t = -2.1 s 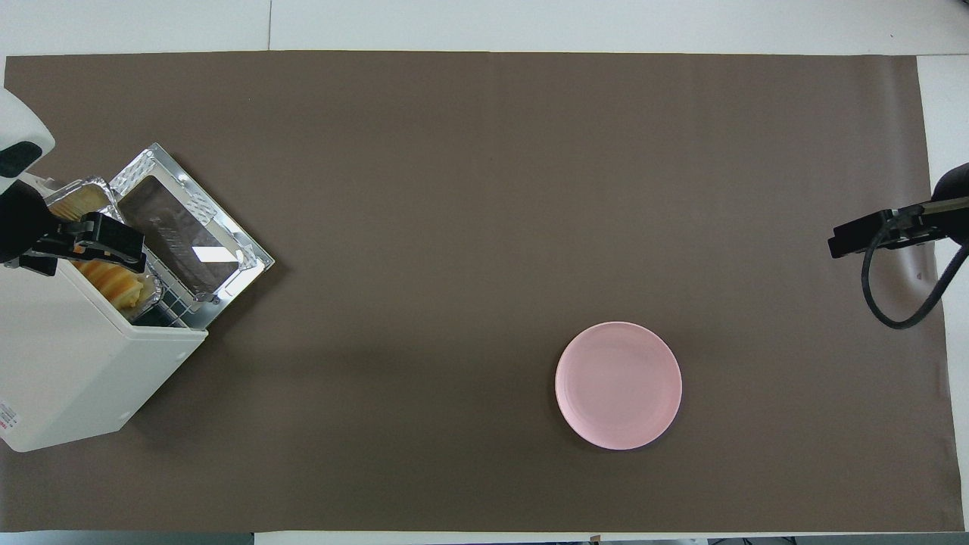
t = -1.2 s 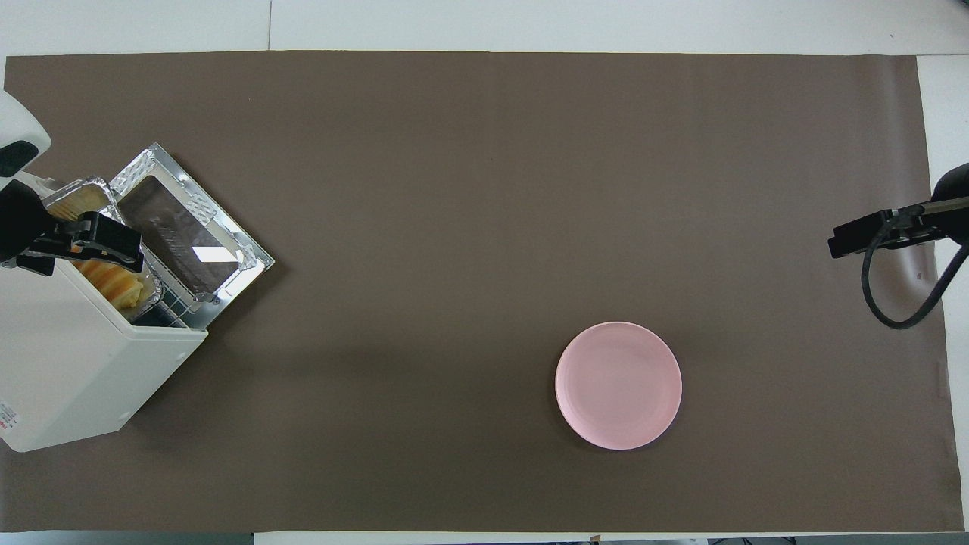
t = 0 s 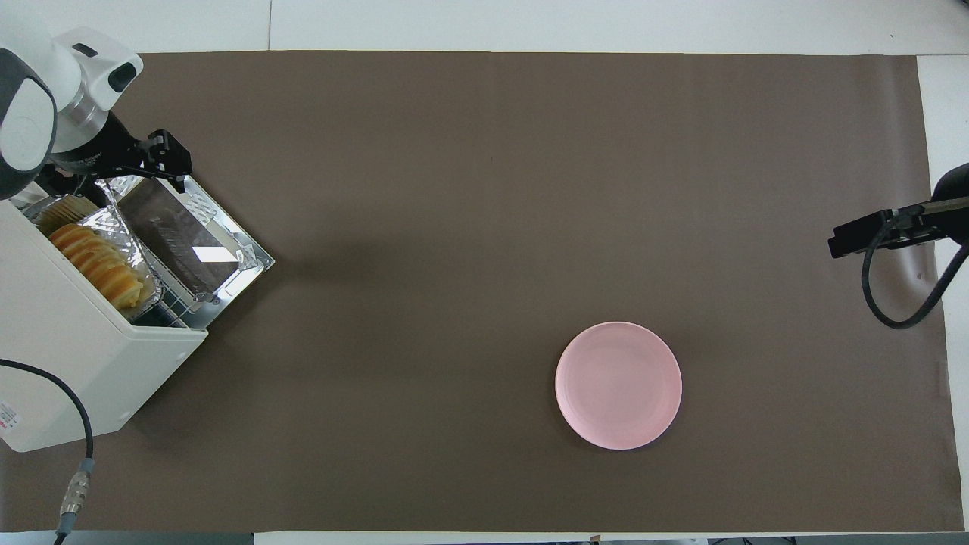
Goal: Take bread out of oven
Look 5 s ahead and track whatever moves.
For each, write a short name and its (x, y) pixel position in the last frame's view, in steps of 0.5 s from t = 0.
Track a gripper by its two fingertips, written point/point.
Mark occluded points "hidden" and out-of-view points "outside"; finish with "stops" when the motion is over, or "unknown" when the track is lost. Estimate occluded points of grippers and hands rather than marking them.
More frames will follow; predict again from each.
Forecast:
foil tray: (98, 253) (98, 253) (98, 253) (106, 247) (163, 232) (263, 229) (389, 264) (411, 274) stops
golden ridged bread: (97, 265) (97, 265) (97, 265) (107, 257) (163, 241) (261, 236) (386, 268) (409, 275) stops
robot's left gripper: (174, 189)/(102, 203) (172, 209)/(105, 225) (181, 225)/(119, 241) (151, 242)/(140, 245) (234, 203)/(233, 203) (370, 239)/(369, 238) (433, 265)/(432, 265) (451, 265)/(450, 265) (470, 264)/(430, 268) (329, 213)/(260, 226) (127, 224)/(46, 240)
robot's right gripper: (917, 234)/(838, 247) (917, 234)/(838, 247) (917, 234)/(838, 247) (917, 234)/(838, 247) (917, 234)/(838, 247) (923, 235)/(843, 247) (924, 235)/(844, 247) (924, 239)/(845, 250) (919, 240)/(840, 252) (823, 240)/(748, 257) (624, 245)/(559, 261)

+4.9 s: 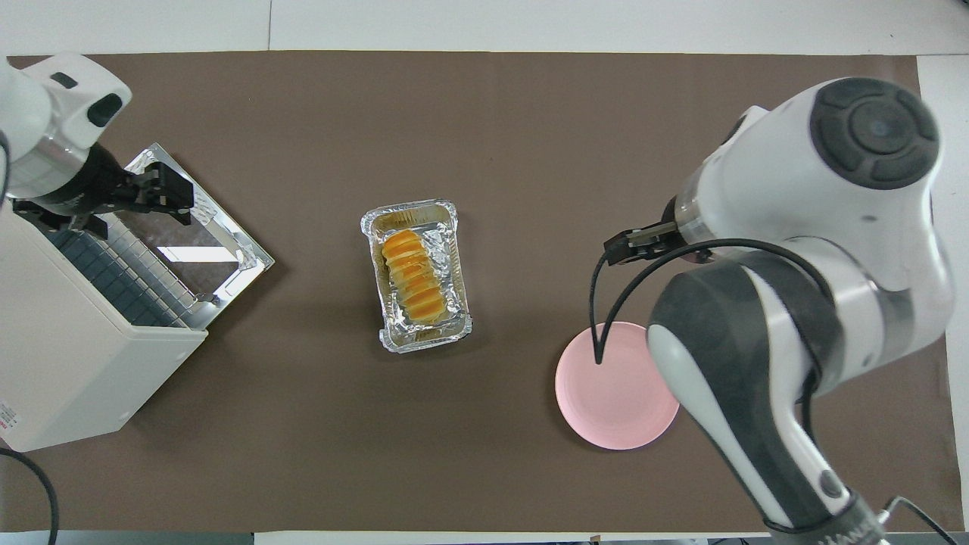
foil tray: (416, 276) (416, 276) (416, 276) (416, 276) (418, 276) (428, 273) (526, 192) (600, 178) (631, 190) stops
golden ridged bread: (413, 277) (413, 277) (413, 277) (413, 277) (416, 277) (425, 274) (523, 198) (594, 184) (624, 193) stops
robot's left gripper: (158, 216)/(80, 231) (122, 280)/(38, 294) (114, 290)/(30, 303) (130, 284)/(48, 293) (120, 281)/(38, 290) (122, 277)/(40, 285) (118, 274)/(36, 282) stops
robot's right gripper: (658, 241)/(591, 258) (537, 265)/(477, 276) (497, 254)/(443, 262) (484, 249)/(442, 256) (461, 259)/(458, 259) (467, 257)/(466, 257) (571, 178)/(570, 178) (657, 170)/(656, 170) (667, 183)/(666, 183) (674, 185)/(653, 183) (683, 184)/(629, 179)

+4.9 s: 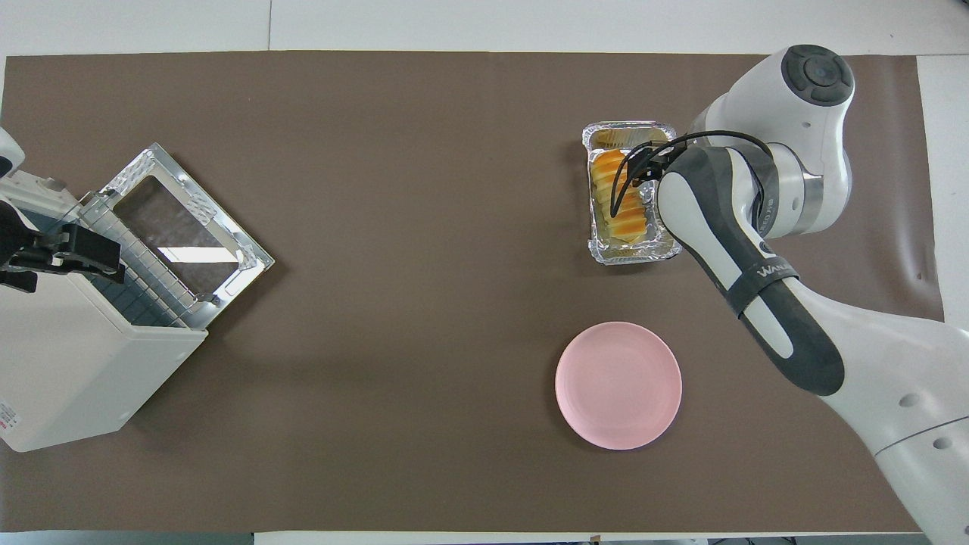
golden ridged bread: (619, 195) (619, 195) (619, 195) (621, 194) (626, 192) (644, 201) (638, 257) (618, 324) (617, 366) (621, 383) (622, 382)
robot's right gripper: (690, 184)/(637, 180) (660, 189)/(606, 186) (652, 193)/(600, 190) (635, 197)/(610, 195) (629, 192)/(623, 192) (647, 195)/(640, 195) (640, 261)/(632, 261) (616, 353)/(609, 353) (622, 382)/(616, 381) (630, 386)/(608, 383) (649, 365)/(590, 358)

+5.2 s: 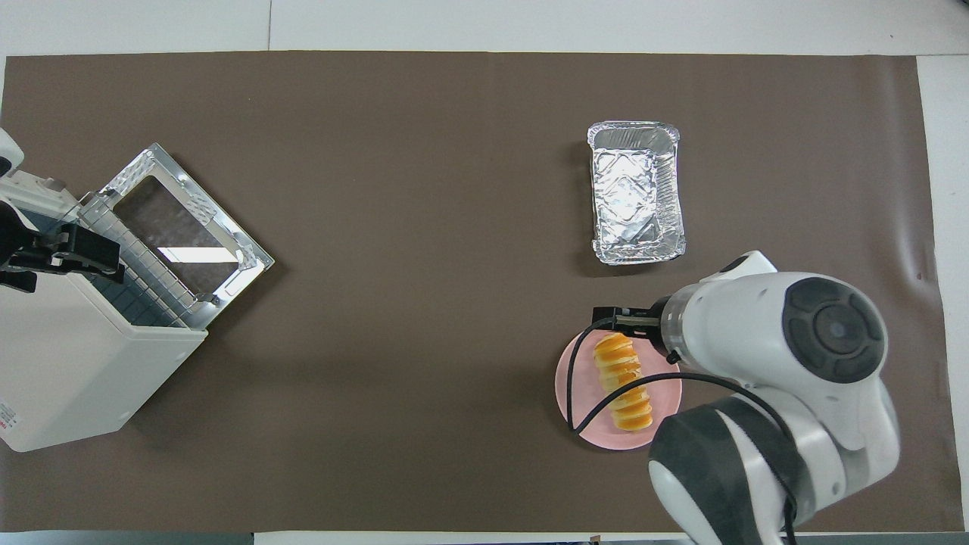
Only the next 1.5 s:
robot's right gripper: (671, 330)/(608, 321) (833, 269)/(757, 275) (964, 254)/(874, 260) (938, 249)/(853, 254)

